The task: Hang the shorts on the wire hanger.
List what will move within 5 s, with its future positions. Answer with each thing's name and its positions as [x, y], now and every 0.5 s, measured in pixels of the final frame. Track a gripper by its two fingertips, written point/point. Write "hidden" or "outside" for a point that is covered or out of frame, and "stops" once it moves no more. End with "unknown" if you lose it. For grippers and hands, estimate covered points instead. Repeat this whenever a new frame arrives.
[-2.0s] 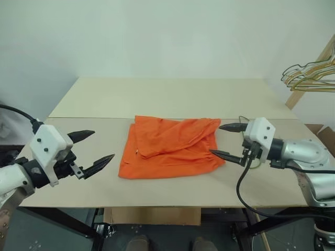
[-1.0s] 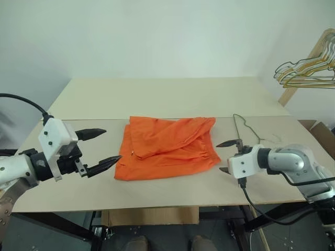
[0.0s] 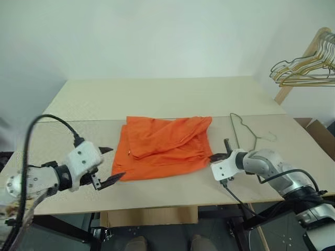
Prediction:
orange shorts: [163, 148] [161, 146] [160, 144] [159, 143] [162, 84] [163, 68] [155, 122] [155, 143] [155, 164] [155, 172] [154, 172]
green wire hanger: [247, 138] [246, 138] [246, 138] [243, 138] [237, 134] [223, 129] [212, 127] [217, 129] [221, 131] [222, 131] [220, 129]
left gripper: [114, 150]/[126, 173] [114, 158]/[120, 173] [120, 159]/[122, 164] [120, 137]/[120, 140] [125, 52]/[125, 56] [119, 55]/[120, 59] [111, 141]/[111, 146] [107, 157]/[106, 167] [103, 172]/[101, 188] [121, 146]/[122, 162] [149, 122]/[153, 136]
right gripper: [208, 157]/[210, 161] [205, 157]/[207, 161] [203, 158]/[205, 161] [206, 139]/[207, 142] [211, 64]/[212, 67] [215, 56]/[215, 59] [204, 116]/[205, 120] [210, 135]/[212, 143] [217, 154]/[219, 166] [225, 147]/[223, 158] [228, 137]/[225, 142]

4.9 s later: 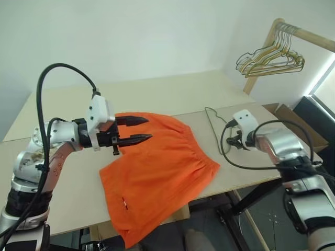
orange shorts: [154, 172] [150, 172] [150, 172] [150, 172] [150, 172] [143, 174] [139, 175] [139, 175] [139, 175] [148, 173] [151, 172]
green wire hanger: [221, 130] [216, 128] [215, 129] [215, 115] [210, 98] [185, 98] [178, 100] [173, 111] [168, 122] stops
left gripper: [149, 121]/[153, 135] [150, 125]/[154, 140] [149, 127]/[153, 141] [149, 119]/[153, 134] [146, 104]/[152, 120] [141, 89]/[149, 111] [153, 118]/[155, 132] [146, 126]/[147, 135] [139, 135]/[139, 138] stops
right gripper: [229, 137]/[226, 141] [225, 138]/[222, 146] [221, 140]/[220, 143] [228, 131]/[227, 135] [233, 118]/[232, 121] [225, 88]/[225, 91] [216, 86]/[216, 89] [215, 98]/[214, 111] [215, 109]/[211, 133] [205, 124]/[202, 145] [200, 132]/[198, 141]

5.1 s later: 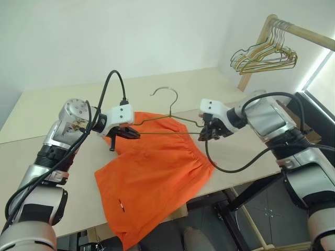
orange shorts: [151, 172] [152, 172] [154, 171] [157, 171] [155, 173] [153, 176] [153, 176] [155, 176] [152, 175] [144, 175] [129, 180]
green wire hanger: [171, 123] [173, 124] [203, 140] [233, 154] [229, 158] [224, 162] [215, 159] [209, 159] [203, 142] [189, 127] [175, 126]
left gripper: [140, 135]/[140, 138] [144, 132]/[143, 143] [148, 128]/[147, 150] [151, 128]/[151, 157] [149, 130]/[149, 158] [147, 130]/[147, 159] [146, 130]/[147, 159] [144, 129]/[146, 158] [144, 119]/[145, 147] [143, 103]/[142, 130] [146, 112]/[139, 136]
right gripper: [199, 134]/[198, 140] [202, 143]/[201, 147] [226, 166]/[225, 169] [248, 189]/[248, 192] [247, 194]/[246, 197] [242, 197]/[242, 201] [228, 192]/[228, 195] [222, 192]/[222, 195] [220, 174]/[219, 177] [214, 154]/[213, 157] [208, 148]/[207, 151]

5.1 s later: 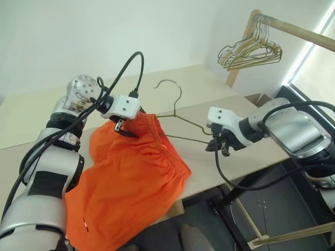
orange shorts: [126, 180] [125, 180] [124, 181] [125, 180] [127, 178] [130, 177] [140, 175] [158, 177] [159, 174] [159, 175] [163, 175]
green wire hanger: [172, 125] [171, 122] [169, 123] [167, 116] [167, 110] [167, 109] [162, 116] [149, 132] [155, 130] [154, 138] [155, 145]
left gripper: [147, 113]/[139, 138] [141, 125]/[142, 129] [140, 130]/[140, 132] [139, 130]/[139, 132] [139, 128]/[139, 131] [138, 128]/[138, 130] [133, 132]/[133, 134] [121, 142]/[121, 144] [126, 140]/[126, 142] [122, 146]/[122, 148] [122, 149]/[121, 151]
right gripper: [206, 147]/[205, 150] [206, 145]/[205, 148] [229, 132]/[221, 145] [224, 149]/[213, 162] [191, 173]/[184, 179] [175, 169]/[175, 171] [188, 162]/[188, 164] [207, 157]/[207, 160] [207, 160]/[207, 162] [208, 162]/[208, 164] [212, 156]/[212, 159]

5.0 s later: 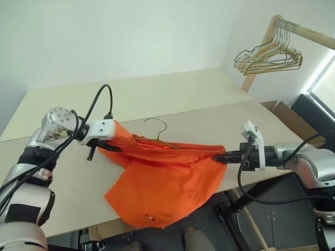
orange shorts: [163, 175] [161, 175] [158, 177] [158, 177] [158, 176] [158, 175] [159, 175] [158, 174] [156, 172] stops
green wire hanger: [155, 145] [158, 145] [160, 144] [160, 144] [161, 142] [164, 141] [169, 141] [173, 142] [175, 146] [174, 142] [174, 142]
left gripper: [122, 149]/[121, 151] [126, 148]/[125, 150] [129, 147]/[128, 149] [129, 147]/[129, 149] [127, 143]/[126, 149] [122, 129]/[120, 148] [121, 137]/[122, 147] [116, 133]/[116, 137] [109, 126]/[108, 132] [113, 139]/[114, 141] [116, 129]/[116, 140]
right gripper: [212, 156]/[212, 159] [203, 136]/[199, 146] [189, 120]/[181, 136] [165, 131]/[159, 139] [161, 134]/[160, 136] [166, 132]/[165, 135] [170, 132]/[169, 135] [176, 135]/[175, 137] [180, 141]/[178, 144] [178, 133]/[177, 135] [179, 133]/[178, 135]

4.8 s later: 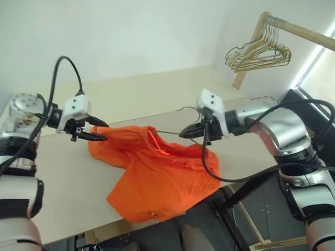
orange shorts: [158, 170] [159, 170] [160, 169] [161, 169] [160, 168] [161, 166] [162, 164] [178, 158] [215, 142] [269, 136] [296, 141]
green wire hanger: [175, 142] [173, 140] [172, 138] [175, 139] [175, 136] [176, 135] [178, 130] [203, 121] [257, 106] [312, 101] hidden
left gripper: [109, 126]/[108, 139] [128, 134]/[128, 142] [144, 140]/[145, 142] [146, 138]/[146, 140] [143, 137]/[143, 139] [144, 136]/[144, 138] [142, 130]/[142, 137] [147, 102]/[149, 126] [171, 77]/[181, 102] [174, 74]/[186, 98] [173, 76]/[185, 100]
right gripper: [180, 133]/[178, 136] [178, 131]/[177, 134] [177, 129]/[176, 131] [184, 119]/[180, 132] [218, 135]/[211, 156] [202, 149]/[200, 154] [204, 150]/[203, 153] [220, 153]/[218, 156] [250, 144]/[249, 148] [290, 132]/[289, 135] [318, 130]/[318, 133]

